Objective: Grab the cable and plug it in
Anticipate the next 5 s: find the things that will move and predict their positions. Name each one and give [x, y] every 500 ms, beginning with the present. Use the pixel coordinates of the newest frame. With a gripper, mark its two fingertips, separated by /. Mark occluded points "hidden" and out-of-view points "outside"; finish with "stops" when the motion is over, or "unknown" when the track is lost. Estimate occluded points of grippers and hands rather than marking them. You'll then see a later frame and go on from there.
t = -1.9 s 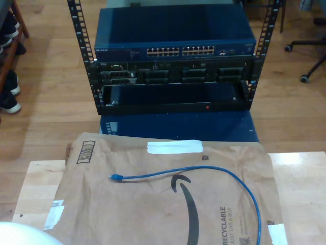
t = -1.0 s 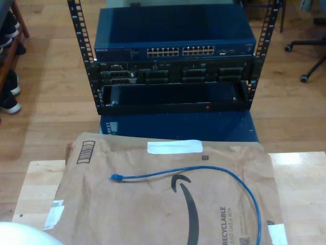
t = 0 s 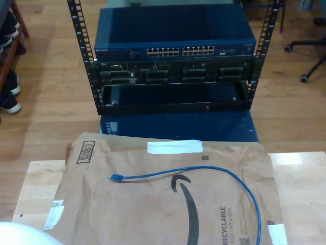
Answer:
blue ethernet cable: [212, 168] [212, 168] [212, 168] [212, 168] [212, 168] [212, 168] [212, 168] [212, 168] [212, 168] [216, 164] [220, 161]
robot's left gripper: outside outside outside outside outside/[17, 221] [42, 233]/[54, 203] [63, 219]/[70, 192] [81, 201]/[83, 173] [81, 204]/[83, 176] [95, 176]/[95, 149] [125, 151]/[128, 124]
robot's right gripper: outside outside outside outside outside [267, 161]/[276, 193] [164, 157]/[170, 184] [145, 162]/[148, 186] [141, 171]/[142, 183] [146, 159]/[146, 161] [166, 140]/[165, 143]

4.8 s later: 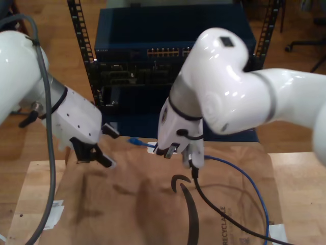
blue ethernet cable: [221, 161] [218, 162] [214, 163] [211, 164] [211, 164] [211, 165] stops
robot's left gripper: [113, 163]/[115, 137] [117, 131]/[119, 108] [118, 123]/[121, 98] [121, 129]/[129, 105] [130, 130]/[137, 111] [133, 128]/[137, 116] [134, 128]/[137, 118] [135, 130]/[138, 120] [136, 133]/[138, 127] [137, 127]/[140, 119] [138, 127]/[140, 121]
robot's right gripper: [161, 148]/[161, 151] [165, 133]/[165, 135] [165, 140]/[165, 142] [169, 139]/[169, 141] [168, 139]/[169, 142] [168, 139]/[169, 142] [168, 141]/[168, 144] stops

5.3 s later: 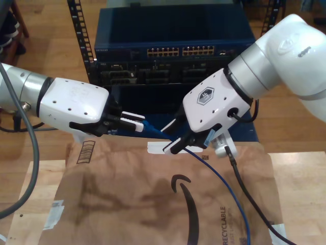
blue ethernet cable: [210, 167] [208, 164] [205, 158] [206, 151] [207, 150] [207, 150] [208, 151] [209, 151] stops
robot's left gripper: [139, 126]/[140, 123] [140, 129]/[141, 127] [126, 109]/[128, 108] [117, 100]/[120, 100] [118, 100]/[121, 100] [118, 101]/[121, 101] [121, 103]/[124, 103] [121, 103]/[124, 103] [123, 104]/[126, 104] stops
robot's right gripper: [168, 137]/[170, 149] [184, 96]/[186, 131] [170, 85]/[167, 126] [147, 80]/[147, 125] [143, 82]/[144, 126] [139, 89]/[140, 121] [136, 92]/[137, 123] [137, 92]/[137, 115] [136, 95]/[136, 114] [136, 98]/[137, 113] [136, 98]/[136, 111]

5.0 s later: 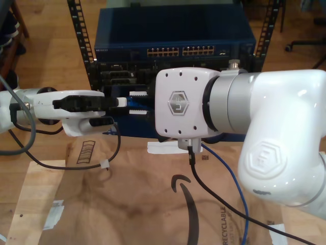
blue ethernet cable: [211, 151] [215, 150] [222, 150] [243, 155] [268, 158] [283, 160] [287, 161] [289, 162] [290, 162] [290, 163] [293, 164]
robot's left gripper: [124, 104]/[127, 104] [124, 109]/[127, 110] [108, 106]/[128, 108] [55, 114]/[74, 112] [6, 193]/[29, 178] outside outside outside outside outside outside
robot's right gripper: [136, 98]/[136, 111] [136, 98]/[136, 110] [136, 101]/[136, 107] [178, 74]/[177, 79] [218, 77]/[218, 81] [224, 80]/[224, 84] [229, 82]/[229, 86] [233, 86]/[233, 90] [234, 87]/[233, 91] [234, 89]/[234, 93] [238, 95]/[238, 99]

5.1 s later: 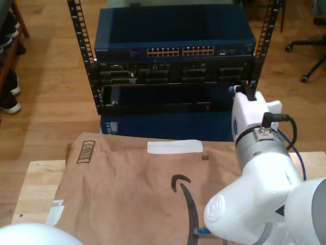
blue ethernet cable: [294, 164] [300, 168] [290, 170] [269, 171] [262, 169] [258, 167] [258, 163] [259, 153] [258, 144] [258, 141] [258, 137]
robot's right gripper: [238, 92]/[238, 96] [253, 99]/[252, 103] [221, 107]/[221, 111] [203, 106]/[204, 109] [193, 102]/[194, 105] [196, 95]/[197, 98] [206, 92]/[207, 96] [220, 66]/[219, 70] [225, 63]/[224, 66] [223, 62]/[223, 65] [219, 59]/[219, 62]

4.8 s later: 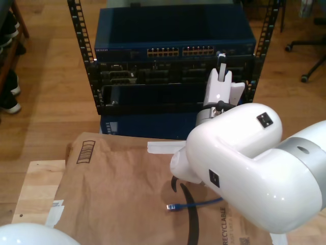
blue ethernet cable: [257, 139] [259, 135] [257, 134] [257, 133] [256, 131] [256, 130] [255, 129] stops
robot's right gripper: [221, 59]/[220, 62] [221, 56]/[220, 59] [216, 55]/[215, 58] stops

